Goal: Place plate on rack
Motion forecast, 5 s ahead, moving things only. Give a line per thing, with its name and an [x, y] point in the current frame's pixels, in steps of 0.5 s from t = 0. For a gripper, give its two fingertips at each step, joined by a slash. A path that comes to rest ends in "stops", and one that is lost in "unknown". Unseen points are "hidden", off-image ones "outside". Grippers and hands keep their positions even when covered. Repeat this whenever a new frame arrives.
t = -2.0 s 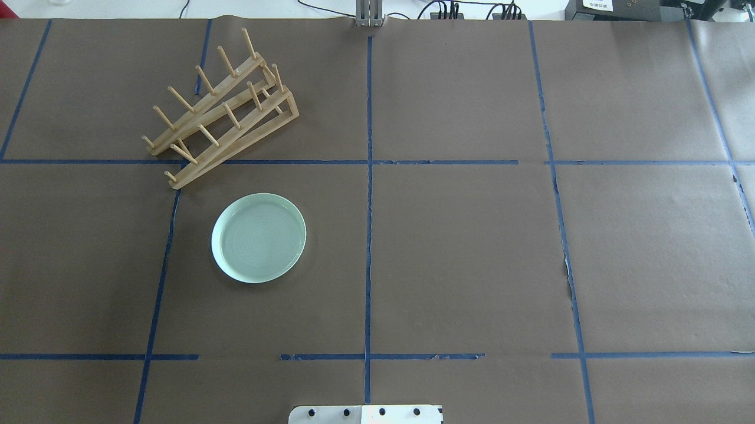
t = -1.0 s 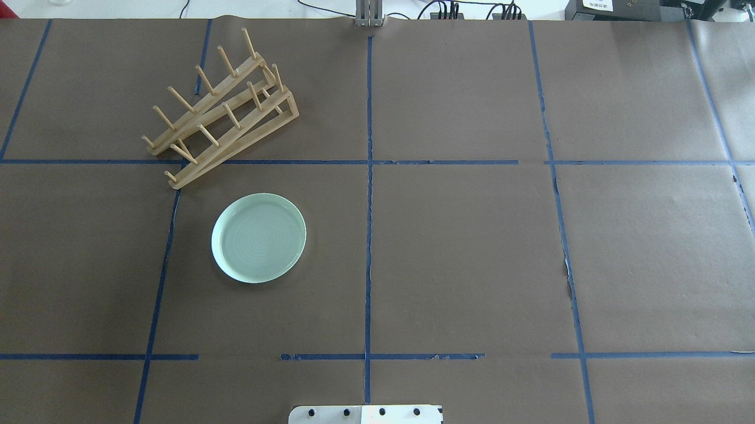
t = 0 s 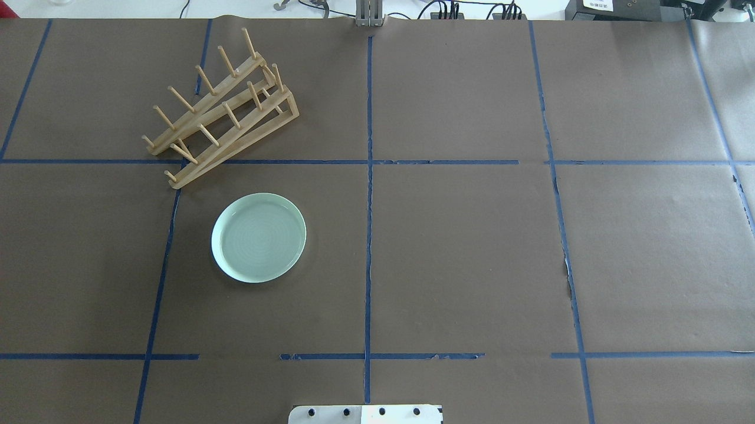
pale green plate: [260, 238] [260, 238] [260, 238] [260, 238] [260, 238] [261, 199] [263, 143] [259, 71] [241, 21] [233, 4] [235, 1]
robot's left gripper: outside [132, 162]/[176, 145] [250, 190]/[293, 176] [274, 218]/[316, 207] [285, 222]/[312, 215] [298, 201]/[299, 200] [292, 104]/[293, 103] outside outside outside outside

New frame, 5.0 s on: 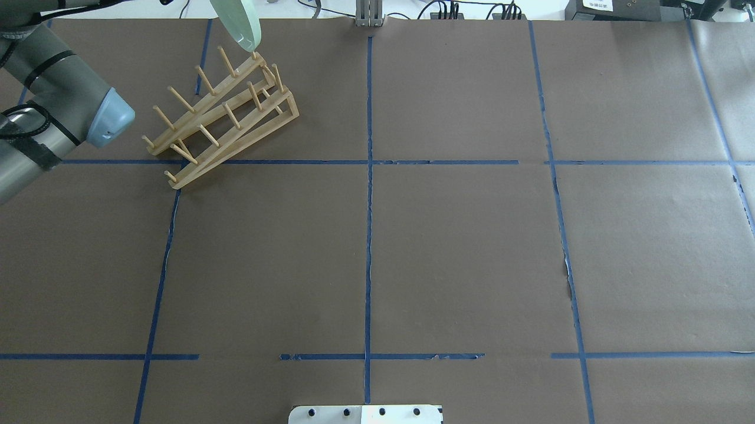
pale green plate: [235, 1] [238, 20] [242, 37] [246, 51] [251, 55] stops
robot's left gripper: outside outside [236, 5]/[237, 4] [243, 22]/[244, 21] [242, 31]/[247, 20] [206, 30]/outside [46, 46]/[74, 25] outside outside outside outside

